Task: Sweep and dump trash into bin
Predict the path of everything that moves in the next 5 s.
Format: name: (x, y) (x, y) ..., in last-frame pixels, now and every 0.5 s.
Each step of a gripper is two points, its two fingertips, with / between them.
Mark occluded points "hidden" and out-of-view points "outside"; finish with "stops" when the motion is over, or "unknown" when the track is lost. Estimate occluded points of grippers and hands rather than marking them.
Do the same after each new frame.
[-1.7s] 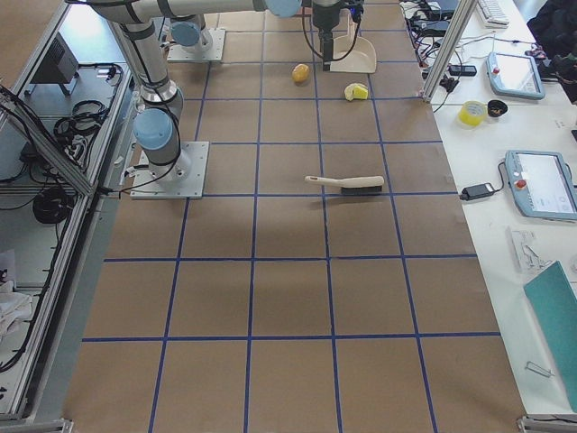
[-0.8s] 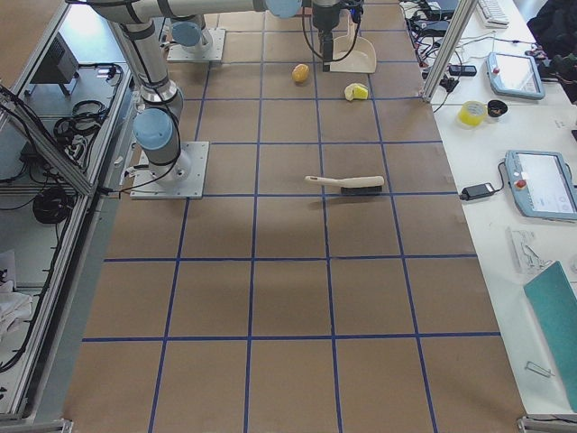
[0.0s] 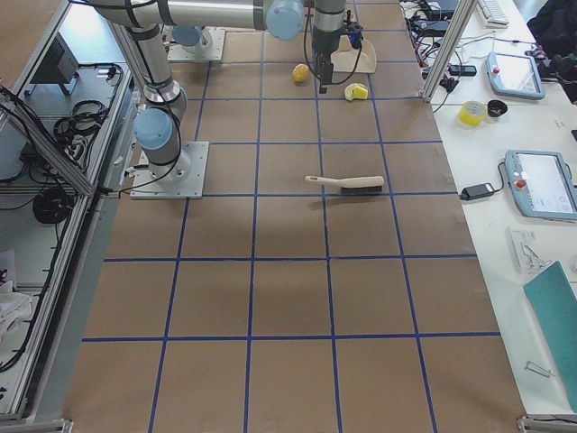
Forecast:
beige hand brush with black bristles: (351, 184) (351, 184) (351, 184) (351, 184) (351, 184) (351, 184) (351, 184) (351, 185) (350, 164) (345, 141) (337, 118)
robot's left gripper: outside outside outside (345, 13)/(364, 15) (346, 20)/(364, 21) (345, 22)/(363, 23) (345, 25)/(362, 25) (351, 30)/(359, 30) (355, 27)/(362, 27) (355, 31)/(362, 31) (353, 36)/(360, 36)
robot's right gripper: (318, 79)/(322, 97) (320, 130)/(326, 151) (313, 159)/(318, 181) (309, 171)/(312, 192) (312, 172)/(312, 191) (313, 172)/(313, 190) (313, 177)/(313, 187) (312, 180)/(313, 186) (313, 167)/(314, 173) (308, 126)/(309, 131) (299, 100)/(299, 104)

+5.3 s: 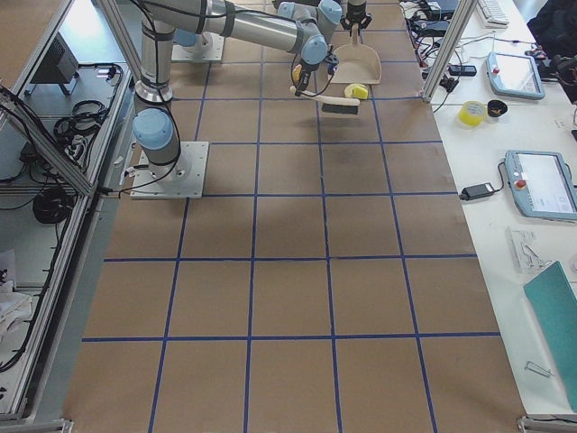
beige hand brush with black bristles: (331, 102) (338, 97) (342, 89) (343, 79) (341, 69) (327, 71) (299, 77) (276, 78) (271, 74) (277, 70) (289, 62)
beige dustpan: (355, 60) (356, 61) (356, 61) (357, 61) (357, 61) (357, 61) (342, 52) (320, 45) (304, 47) stops
yellow sponge piece: (356, 92) (356, 91) (358, 86) (358, 75) (358, 65) (359, 66) (344, 58) (323, 51) (308, 53) stops
orange potato-like lump: (300, 73) (300, 73) (300, 73) (300, 73) (300, 73) (300, 73) (300, 73) (300, 73) (300, 73) (303, 69) (313, 60)
robot's left gripper: (353, 36)/(360, 36) (353, 36)/(360, 36) (353, 36)/(360, 36) (354, 36)/(361, 36) (354, 36)/(361, 36) (354, 37)/(361, 36) (349, 30)/(356, 30) (325, 20)/(332, 20) (306, 25)/(312, 26) stops
robot's right gripper: (298, 92)/(298, 96) (306, 88)/(305, 92) (312, 84)/(311, 89) (313, 65)/(313, 70) (311, 62)/(311, 67) (297, 58)/(296, 62) (266, 58)/(265, 61) (246, 55)/(244, 58) (240, 51)/(238, 54) (250, 51)/(248, 55) (263, 44)/(261, 49)

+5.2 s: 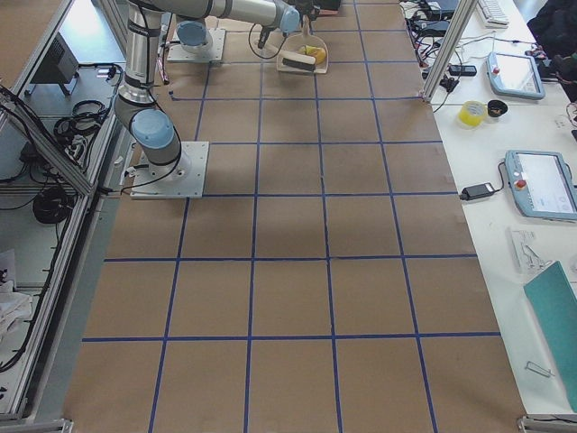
beige hand brush with black bristles: (293, 59) (297, 65) (306, 78) (323, 108) (341, 137) (355, 163) (356, 174) (356, 177) (355, 180) stops
beige dustpan: (303, 51) (308, 44) (311, 39) hidden hidden hidden hidden hidden hidden hidden hidden
yellow sponge piece: (308, 53) (312, 46) (315, 41) hidden hidden hidden hidden hidden hidden hidden hidden
orange potato-like lump: (317, 56) (322, 50) (325, 45) hidden hidden hidden hidden hidden hidden hidden hidden
robot's left gripper: (305, 28)/(312, 28) (307, 27)/(313, 27) (316, 12)/(322, 12) outside outside outside outside outside outside outside outside
robot's right gripper: (262, 44)/(260, 48) (258, 49)/(257, 52) (269, 58)/(268, 62) (287, 91)/(287, 95) (305, 128)/(305, 133) (317, 156)/(318, 161) (317, 170)/(318, 176) (316, 175)/(317, 181) stops

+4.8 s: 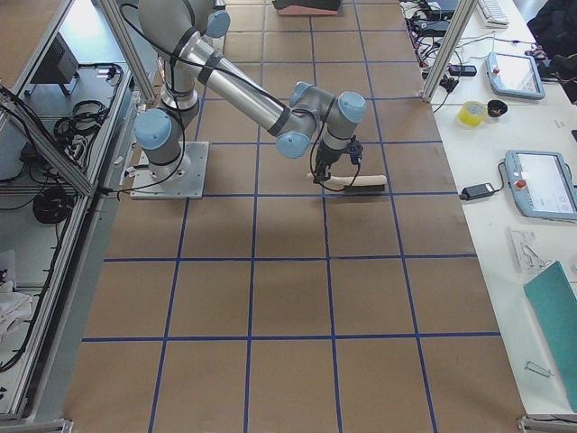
beige dustpan: hidden hidden hidden hidden (348, 24) (349, 29) (350, 38) (352, 47) stops
robot's left gripper: outside outside outside outside outside (354, 9)/(361, 9) (354, 19)/(361, 19) (353, 25)/(359, 25) (352, 28)/(358, 28) stops
robot's right gripper: (315, 177)/(316, 183) (315, 175)/(316, 187) (318, 164)/(320, 183) (322, 125)/(324, 144) (318, 90)/(319, 111) (318, 56)/(317, 75) (315, 46)/(313, 64) stops

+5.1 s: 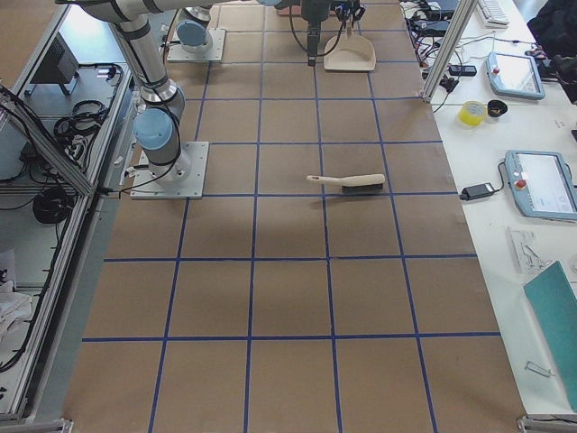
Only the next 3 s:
robot's left gripper: (347, 29)/(354, 29) (345, 30)/(351, 30) (341, 28)/(351, 28) (340, 19)/(354, 19) outside outside outside

